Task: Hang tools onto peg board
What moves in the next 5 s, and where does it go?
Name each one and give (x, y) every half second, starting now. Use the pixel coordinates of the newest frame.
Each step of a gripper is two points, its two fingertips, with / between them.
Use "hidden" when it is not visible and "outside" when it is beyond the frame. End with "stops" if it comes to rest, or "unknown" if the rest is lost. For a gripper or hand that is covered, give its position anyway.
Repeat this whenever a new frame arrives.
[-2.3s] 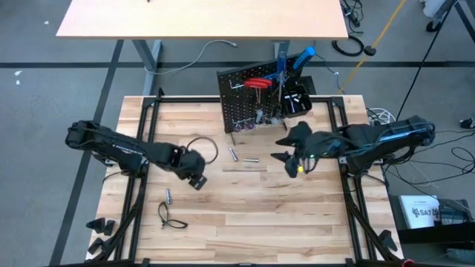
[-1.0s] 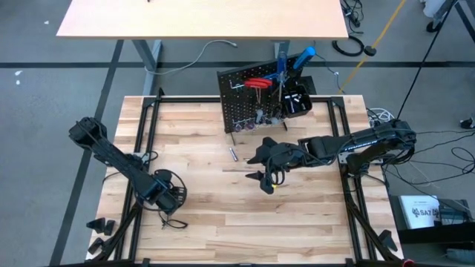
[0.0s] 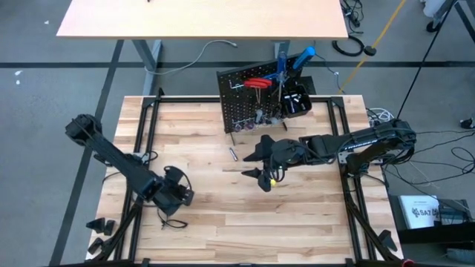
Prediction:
silver metal socket: hidden (211, 179) (225, 182) (234, 175) (235, 169) (250, 148) (295, 113) hidden hidden hidden (290, 96)
robot's left gripper: (186, 191)/(187, 191) (213, 179)/(213, 180) (228, 181)/(227, 182) (238, 174)/(237, 175) (236, 172)/(235, 173) (242, 163)/(236, 168) (241, 155)/(240, 162) (242, 152)/(242, 159) (242, 160)/(241, 167) (241, 163)/(240, 170) (230, 163)/(231, 171)
robot's right gripper: (242, 172)/(244, 161) (234, 171)/(233, 157) (233, 171)/(229, 158) (232, 176)/(226, 164) (229, 168)/(227, 165) (240, 150)/(239, 149) (301, 103)/(302, 103) (298, 94)/(299, 94) (291, 91)/(292, 90) (288, 91)/(298, 87) (289, 105)/(297, 99)

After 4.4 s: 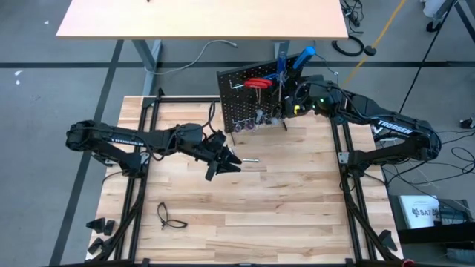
robot's left gripper: (241, 163)/(240, 170) (233, 165)/(234, 173) (231, 156)/(229, 165) (233, 155)/(229, 162) (239, 147)/(235, 155) (236, 147)/(234, 151) (232, 162)/(232, 163) (226, 165)/(226, 166) (221, 164)/(227, 168) (220, 168)/(226, 172) (221, 173)/(222, 174)
robot's right gripper: (288, 90)/(298, 87) (290, 98)/(299, 93) (285, 132)/(290, 124) (288, 141)/(293, 133) (289, 141)/(295, 132) (289, 140)/(295, 132) (289, 140)/(295, 132) (280, 147)/(287, 139) (279, 152)/(285, 142) stops

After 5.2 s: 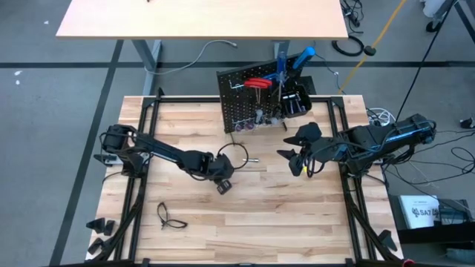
silver metal socket: hidden hidden (336, 234) (336, 234) (336, 234) (336, 234) (336, 234) (337, 234) hidden (292, 191) (295, 158)
robot's left gripper: (223, 174)/(224, 175) (243, 171)/(243, 171) (236, 169)/(236, 169) stops
robot's right gripper: (278, 151)/(284, 141) (260, 166)/(263, 154) (292, 184)/(298, 174) (312, 215)/(319, 206) (327, 238)/(333, 228) (335, 237)/(342, 230) (338, 239)/(344, 233) (341, 238)/(342, 238) (317, 224)/(317, 223) (291, 195)/(291, 194) (292, 161)/(292, 161)

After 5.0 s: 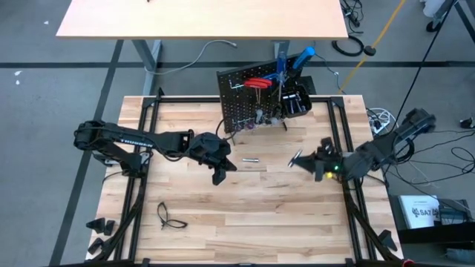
silver metal socket: (295, 158) (315, 120) (305, 109) (295, 99) hidden (293, 100) stops
robot's left gripper: (236, 169)/(236, 169) (236, 172)/(236, 172) (240, 170)/(240, 170) (240, 175)/(240, 175) (239, 177)/(239, 177) (239, 177)/(239, 177) (235, 176)/(235, 176) (242, 172)/(242, 174) (247, 162)/(248, 172) (249, 157)/(251, 167) (246, 165)/(247, 171)
robot's right gripper: (292, 161)/(292, 161) (311, 123)/(311, 123) (307, 108)/(308, 108) (296, 101)/(297, 101) (293, 99)/(295, 98) (292, 97)/(299, 95) (294, 109)/(298, 106) (290, 155)/(293, 149) (289, 175)/(292, 171) stops

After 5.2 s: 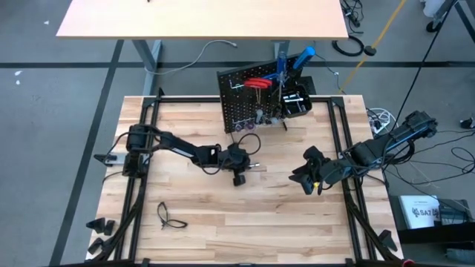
silver metal socket: (252, 165) (255, 165) (253, 158) (251, 155) (250, 154) (250, 154) (258, 147) (279, 128) (305, 100) (298, 101) (292, 102)
robot's left gripper: (245, 171)/(245, 172) (252, 166)/(253, 167) (250, 156)/(250, 158) (249, 155)/(249, 156) (248, 155)/(249, 157) (248, 155)/(248, 156) (244, 151)/(246, 160) (230, 142)/(233, 154) stops
robot's right gripper: (289, 178)/(292, 173) (280, 175)/(283, 171) (262, 162)/(266, 157) (256, 156)/(261, 154) (250, 153)/(254, 151) (251, 151)/(252, 151) (254, 148)/(254, 147) (282, 125)/(283, 124) (311, 95)/(313, 95) (300, 93)/(302, 93) (291, 92)/(297, 90)

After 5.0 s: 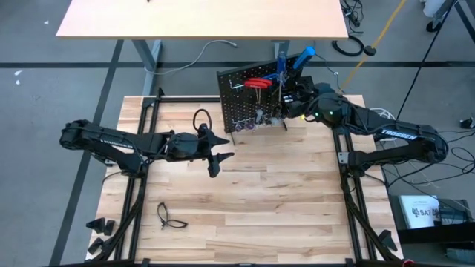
black looped cable: (171, 217) (171, 217) (171, 217) (171, 217) (171, 217) (171, 217) (171, 217) (176, 209) (182, 201) (195, 180) (210, 155)
robot's left gripper: (230, 142)/(234, 153) (229, 145)/(232, 157) (212, 176)/(211, 188) (169, 185)/(176, 194) (151, 200)/(162, 205) (151, 204)/(162, 208) (152, 211)/(162, 215) (157, 210)/(160, 212) (173, 194)/(174, 194) (192, 135)/(193, 135) (213, 110)/(214, 111)
robot's right gripper: (291, 92)/(297, 90) (295, 90)/(305, 87) (284, 116)/(288, 110) (265, 149)/(269, 142) (254, 161)/(259, 154) (253, 164)/(257, 157) (253, 164)/(257, 157) (253, 161)/(257, 154) (249, 159)/(253, 152) (245, 154)/(247, 148) (245, 136)/(249, 129)

